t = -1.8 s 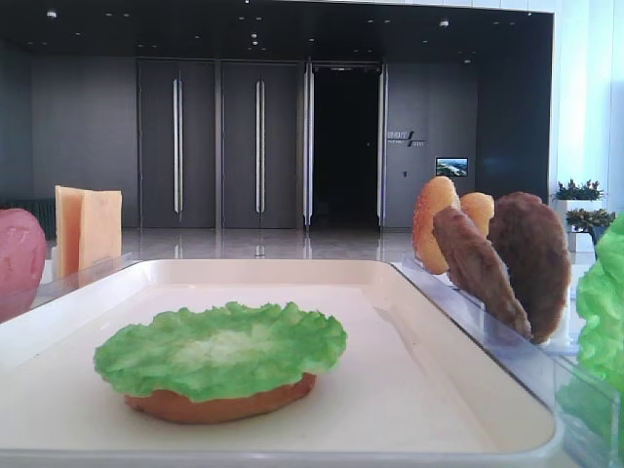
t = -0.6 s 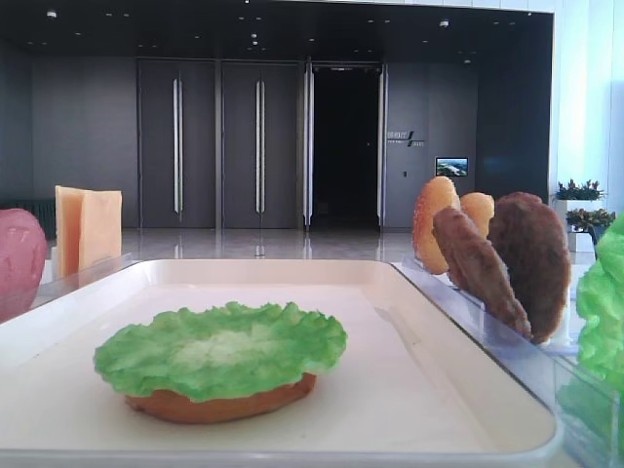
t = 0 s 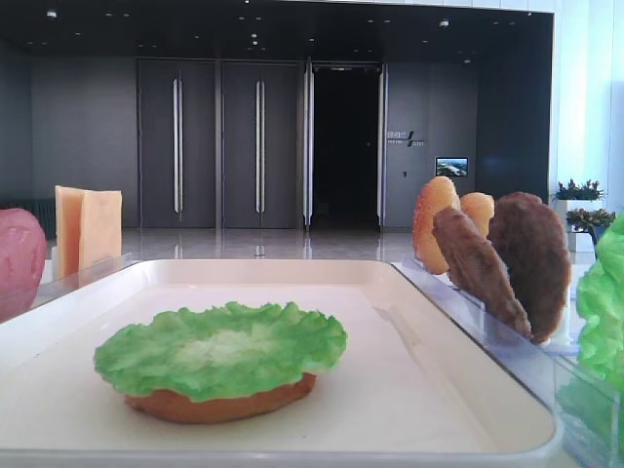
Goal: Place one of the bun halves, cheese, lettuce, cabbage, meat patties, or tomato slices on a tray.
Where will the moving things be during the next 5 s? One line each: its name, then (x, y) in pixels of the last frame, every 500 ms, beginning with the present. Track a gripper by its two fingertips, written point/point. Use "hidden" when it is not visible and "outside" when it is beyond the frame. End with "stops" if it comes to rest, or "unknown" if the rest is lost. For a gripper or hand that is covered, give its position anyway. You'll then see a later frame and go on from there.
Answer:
black robot gripper: outside outside outside outside outside outside outside (73, 178)/(0, 178) (88, 193)/(0, 193) (97, 214)/(0, 214) (90, 224)/(0, 224)

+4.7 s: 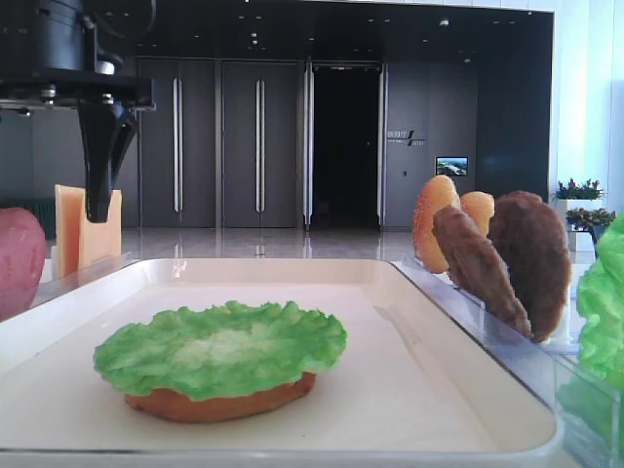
red tomato slice: (12, 265) (12, 265) (12, 265) (12, 265) (12, 265) (12, 265) (11, 266) (16, 211) (19, 139) (3, 139) hidden
black robot gripper: (97, 220)/(0, 220) (87, 226)/(0, 226) (77, 233)/(0, 233) (63, 234)/(0, 234) (57, 234)/(0, 234) (42, 236)/(0, 236) (20, 234)/(0, 234) (20, 174)/(0, 175) (19, 98)/(0, 101) (1, 97)/(0, 100) outside

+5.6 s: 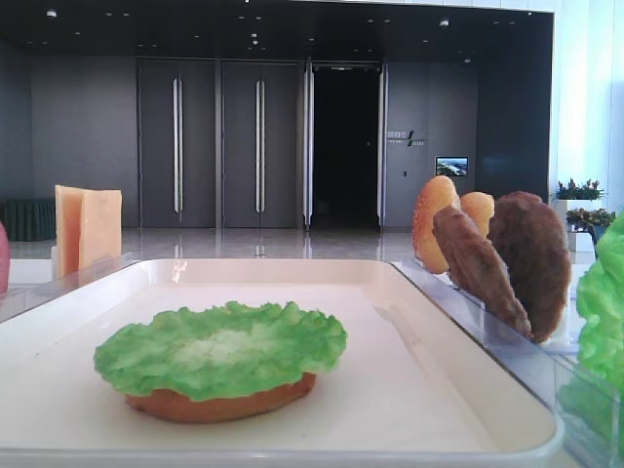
red tomato slice: hidden (149, 199) (235, 220) (248, 242) (244, 246) (236, 252) (249, 241) (285, 280) (280, 269) (268, 278) (265, 280)
black robot gripper: outside (135, 146)/(100, 157) (214, 172)/(186, 188) (227, 193)/(201, 211) (224, 197)/(199, 215) (217, 204)/(192, 222) (229, 193)/(202, 211) (262, 226)/(237, 245) (258, 216)/(231, 236) (245, 228)/(218, 246) (243, 230)/(216, 248)

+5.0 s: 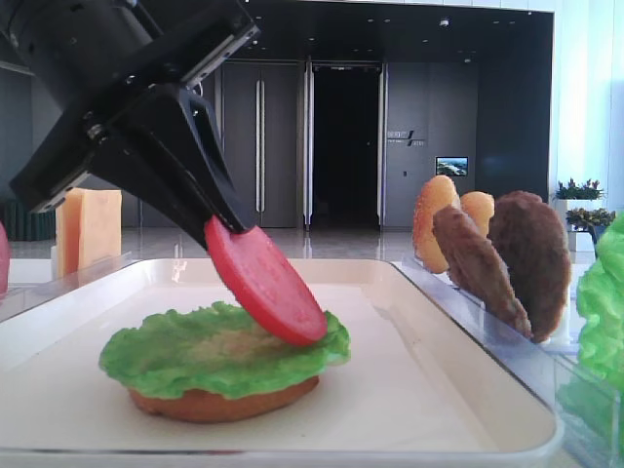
red tomato slice: (265, 280) (256, 288) (244, 304) (231, 331) stops
black robot gripper: (243, 230)/(215, 248) (240, 232)/(199, 260) (241, 231)/(169, 278) (225, 239)/(125, 298) (227, 171)/(135, 219) (196, 63)/(111, 86) (98, 53)/(17, 63) outside outside outside outside

